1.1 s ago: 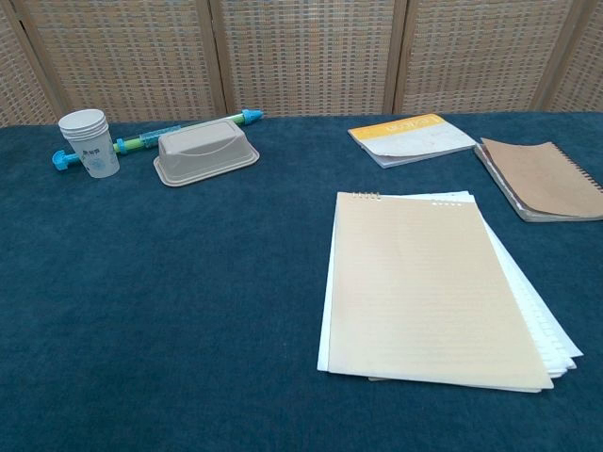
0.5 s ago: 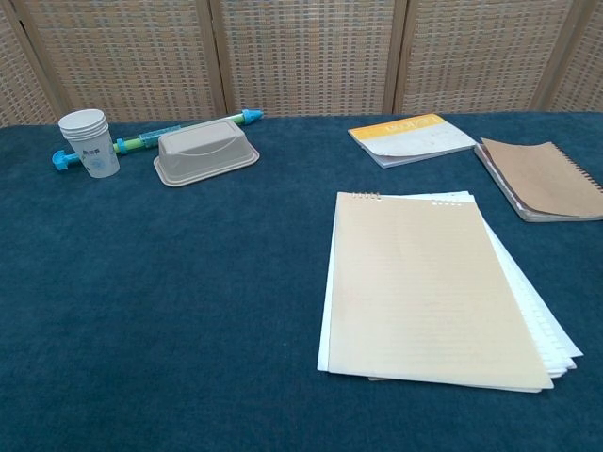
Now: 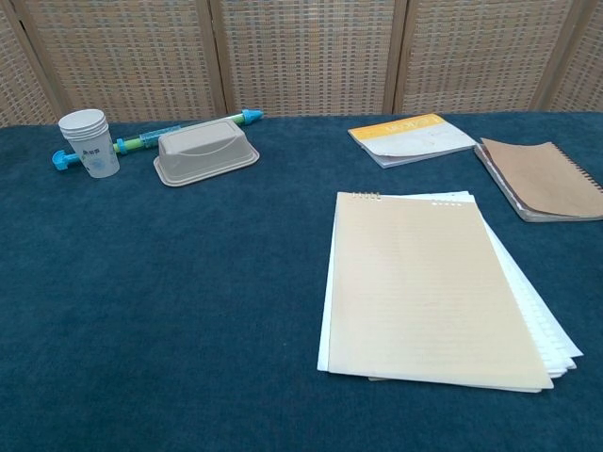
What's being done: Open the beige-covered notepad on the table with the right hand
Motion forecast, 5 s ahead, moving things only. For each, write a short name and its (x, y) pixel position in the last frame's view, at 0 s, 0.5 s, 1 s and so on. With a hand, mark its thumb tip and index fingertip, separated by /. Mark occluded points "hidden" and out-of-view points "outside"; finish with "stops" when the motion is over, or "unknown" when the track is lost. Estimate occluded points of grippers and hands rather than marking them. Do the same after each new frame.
beige-covered notepad: (435, 293) (435, 293) (435, 293) (435, 293) (435, 293) (435, 293) (432, 286) (427, 274) (425, 266) (422, 260) (437, 272)
five-fingered robot hand: outside outside (542, 338)/(487, 216) (492, 366)/(440, 249) (475, 384)/(427, 274) (474, 395)/(429, 287) (476, 377)/(432, 283) (475, 327)/(433, 250) (468, 294)/(427, 228) (465, 293)/(424, 244) (473, 265)/(439, 232)

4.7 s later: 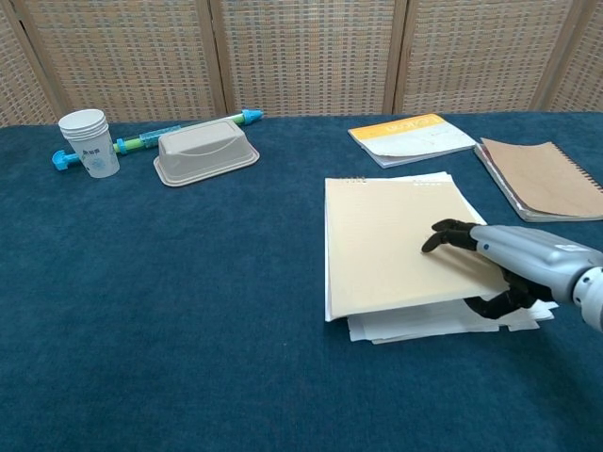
beige-covered notepad: (421, 259) (447, 281) (497, 315) (540, 352) (524, 349) (479, 320) (458, 288) (452, 275) (441, 269) (439, 274) (441, 280)
five-fingered robot hand: (463, 294)/(423, 250) (479, 245)/(450, 220) (538, 244)/(505, 228) outside outside (530, 182)/(489, 169) (468, 122)/(443, 106) (430, 95)/(412, 79) (397, 86)/(382, 72) (394, 135)/(374, 90) (413, 143)/(382, 70)

